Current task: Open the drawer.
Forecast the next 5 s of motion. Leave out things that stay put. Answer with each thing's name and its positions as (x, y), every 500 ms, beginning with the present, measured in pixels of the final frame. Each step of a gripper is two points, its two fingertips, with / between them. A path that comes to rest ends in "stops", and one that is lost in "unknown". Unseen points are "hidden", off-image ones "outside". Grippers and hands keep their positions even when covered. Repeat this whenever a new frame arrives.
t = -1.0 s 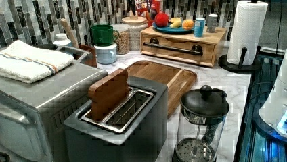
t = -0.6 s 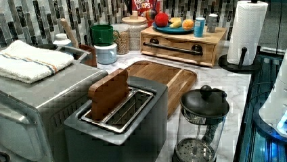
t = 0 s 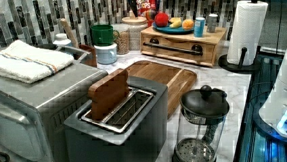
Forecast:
black robot gripper: (136, 17)/(157, 12) (138, 15)/(152, 8) (147, 18)/(160, 11) (156, 35)/(168, 27) (161, 59)/(170, 49) (158, 59)/(167, 50) (156, 55)/(166, 45) (154, 50)/(164, 41) (155, 51)/(165, 42) (156, 54)/(166, 44) (157, 56)/(167, 47)

